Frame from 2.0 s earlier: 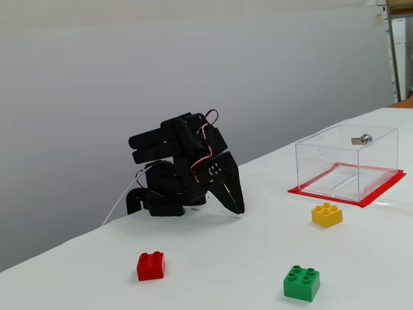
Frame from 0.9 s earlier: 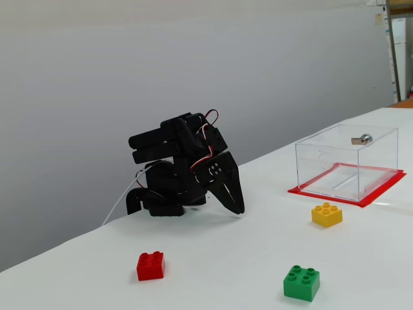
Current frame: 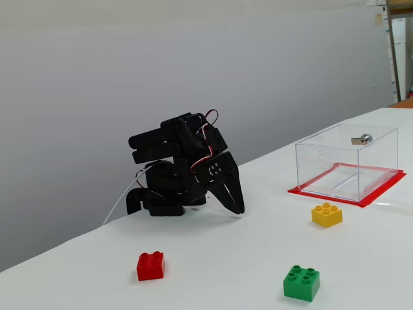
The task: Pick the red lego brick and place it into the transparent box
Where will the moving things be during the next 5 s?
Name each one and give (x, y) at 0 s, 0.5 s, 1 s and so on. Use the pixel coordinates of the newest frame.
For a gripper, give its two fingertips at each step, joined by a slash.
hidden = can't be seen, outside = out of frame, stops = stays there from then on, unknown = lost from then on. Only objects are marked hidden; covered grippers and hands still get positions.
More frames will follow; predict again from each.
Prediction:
gripper: (240, 212)/(240, 212) (240, 212)/(240, 212) (242, 204)/(242, 204) (238, 187)/(238, 187) (211, 194)/(211, 194) (182, 203)/(182, 203) (162, 229)/(162, 229) (151, 237)/(151, 237) (157, 241)/(155, 241) (159, 245)/(115, 247) (166, 250)/(123, 254)

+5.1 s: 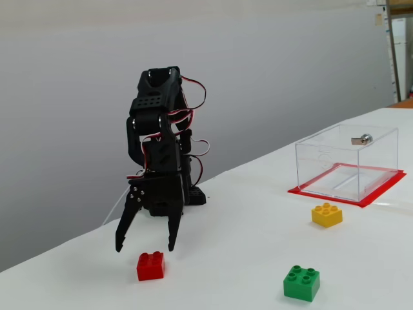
red lego brick: (150, 266) (150, 266) (151, 266) (156, 265) (159, 247) (188, 202) (236, 147) (279, 104) (304, 95) (316, 93) (326, 100)
gripper: (167, 251)/(123, 255) (167, 261)/(123, 265) (166, 269)/(123, 272) (167, 270)/(146, 272) (163, 256)/(142, 258) (190, 203)/(168, 207) (250, 147)/(230, 154) (296, 116)/(283, 123) (311, 103)/(308, 109) (318, 103)/(320, 108) (326, 108)/(330, 112)

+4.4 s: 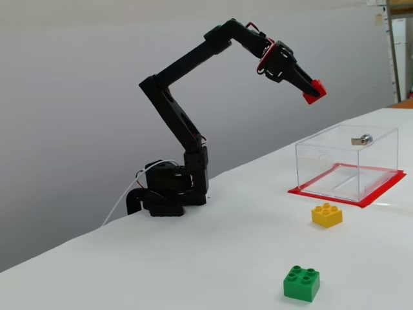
red lego brick: (314, 92) (324, 99) (334, 106) (339, 126) (342, 154) (349, 166) (359, 168) stops
gripper: (316, 101)/(317, 105) (326, 108)/(330, 112) (325, 114)/(330, 118) (333, 113)/(339, 117) (332, 114)/(341, 119) (332, 114)/(341, 119) (334, 113)/(334, 113) (339, 101)/(339, 101) (331, 75)/(331, 75) (307, 57)/(307, 57) (269, 98)/(269, 98)

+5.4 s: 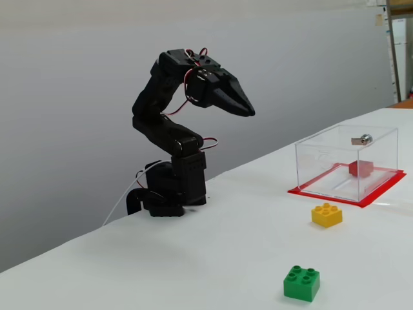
gripper: (254, 125)/(254, 125) (249, 149)/(249, 149) (262, 170)/(262, 170) (264, 195)/(264, 195) (242, 211)/(242, 211) stops

